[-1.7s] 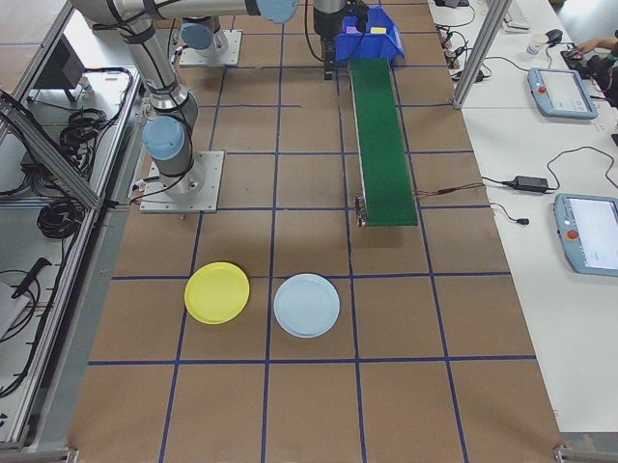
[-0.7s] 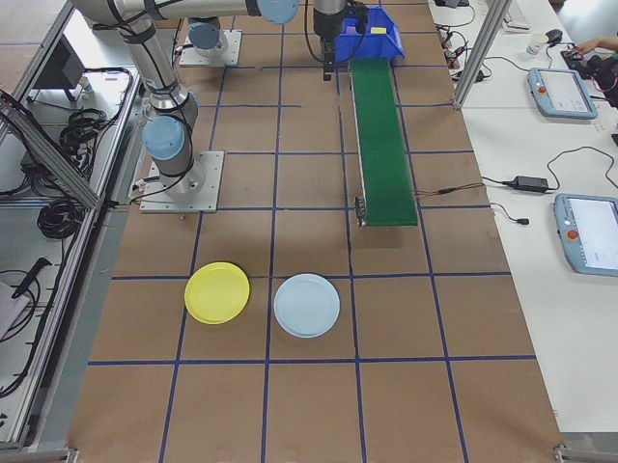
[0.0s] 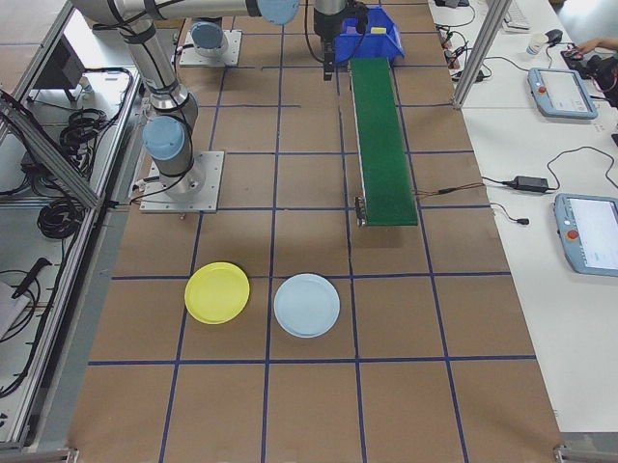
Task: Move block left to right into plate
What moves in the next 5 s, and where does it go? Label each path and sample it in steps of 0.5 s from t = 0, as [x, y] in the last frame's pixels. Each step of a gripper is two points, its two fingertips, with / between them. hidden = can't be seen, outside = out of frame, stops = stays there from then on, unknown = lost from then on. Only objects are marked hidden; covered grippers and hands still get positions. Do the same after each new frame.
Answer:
purple block: [351, 32] [351, 32] [351, 32] hidden hidden hidden hidden [369, 53] [370, 60] [372, 68] [372, 74]
right gripper: [351, 33]/[351, 26] [351, 32]/[351, 26] [352, 32]/[352, 26] [357, 32]/[357, 25] [361, 27]/[360, 21] [362, 24]/[361, 16] [366, 38]/[365, 30] [369, 53]/[368, 44] [374, 41]/[373, 33] [380, 23]/[379, 16] [380, 25]/[379, 18]

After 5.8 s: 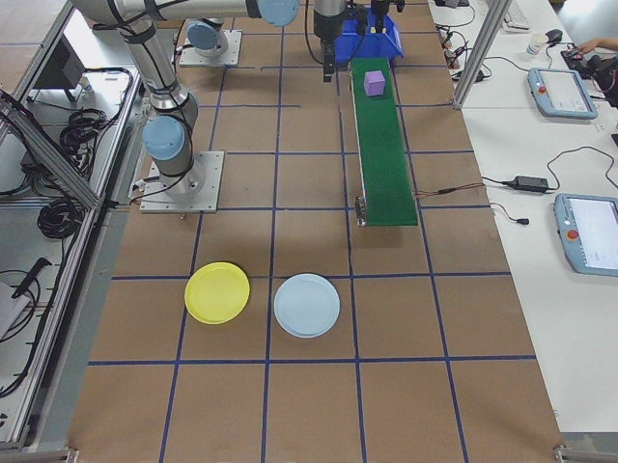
purple block: [374, 83] [375, 89] [376, 94] [377, 100] [378, 107] [379, 113] [380, 120] [381, 127] [382, 135] [383, 143] [384, 152]
yellow block: [379, 33] [380, 26] [381, 20] [382, 13] [380, 30] [378, 48] [377, 63] hidden hidden hidden [380, 86]
left gripper: [327, 82]/[328, 72] [327, 82]/[328, 73] [327, 83]/[328, 73] [327, 83]/[328, 73] [327, 83]/[328, 73] [327, 83]/[328, 73] [331, 88]/[332, 78] [352, 115]/[353, 103] [374, 142]/[375, 129] [389, 158]/[389, 145] [402, 170]/[400, 156]
right gripper: [379, 35]/[379, 28] [380, 28]/[379, 21] [382, 21]/[380, 13] [384, 15]/[381, 6] [381, 25]/[379, 17] [377, 37]/[376, 28] [375, 46]/[374, 38] outside outside outside outside

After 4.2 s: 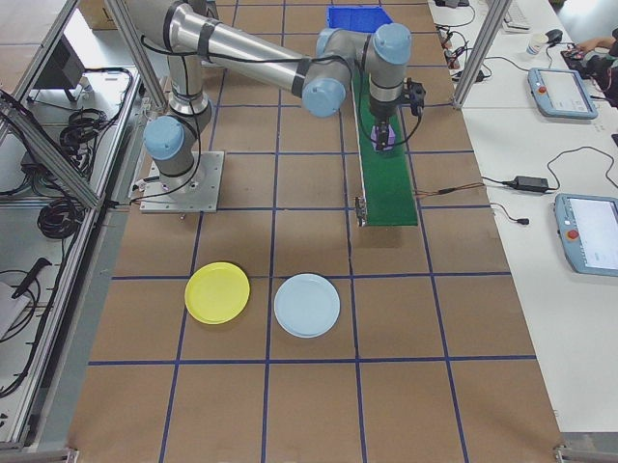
purple block: [382, 137] [384, 146] [385, 154] [386, 162] [387, 169] [390, 176] [378, 200] [347, 243] [315, 287] [300, 301] [294, 303]
yellow block: hidden hidden [381, 88] [383, 94] [383, 100] hidden hidden hidden [387, 128] [388, 134] [389, 142]
left gripper: [380, 150]/[381, 137] [393, 162]/[392, 149] [401, 172]/[399, 158] [398, 177]/[396, 163] [392, 182]/[391, 167] [392, 186]/[391, 172] [378, 209]/[378, 196] [345, 254]/[346, 240] [311, 299]/[313, 283] [320, 298]/[322, 282] [348, 274]/[350, 261]

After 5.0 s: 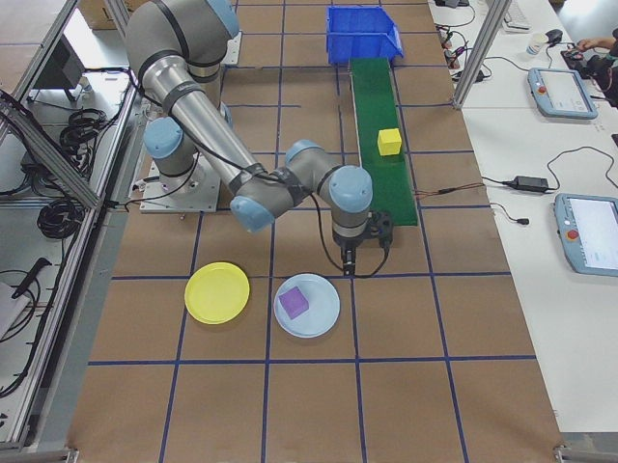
yellow block: [389, 142] [390, 149] [391, 157] [392, 165] [388, 174] [385, 184] [362, 201] [319, 226] [275, 251] [241, 270] [221, 278]
left gripper: [348, 275]/[350, 261] [364, 242]/[364, 229] [381, 210]/[379, 196] [397, 177]/[394, 164] [394, 183]/[391, 170] [390, 191]/[387, 179] [367, 208]/[365, 195] [320, 234]/[321, 221] [273, 260]/[276, 246] [236, 281]/[241, 267] [214, 293]/[220, 278]

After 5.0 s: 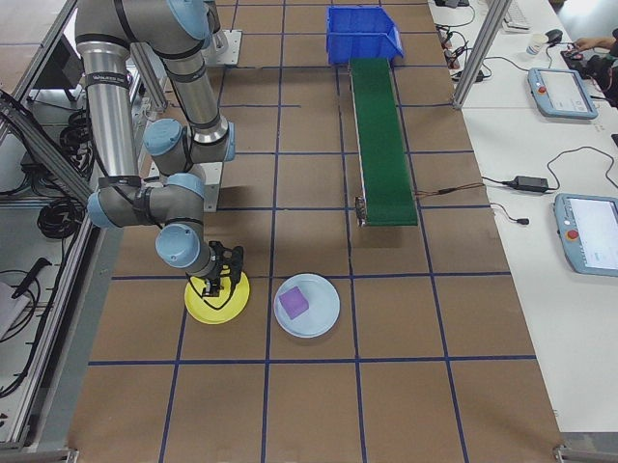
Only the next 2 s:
left gripper: [212, 294]/[219, 279] [258, 245]/[264, 232] [304, 195]/[308, 184] [329, 134]/[332, 124] [334, 70]/[336, 61]

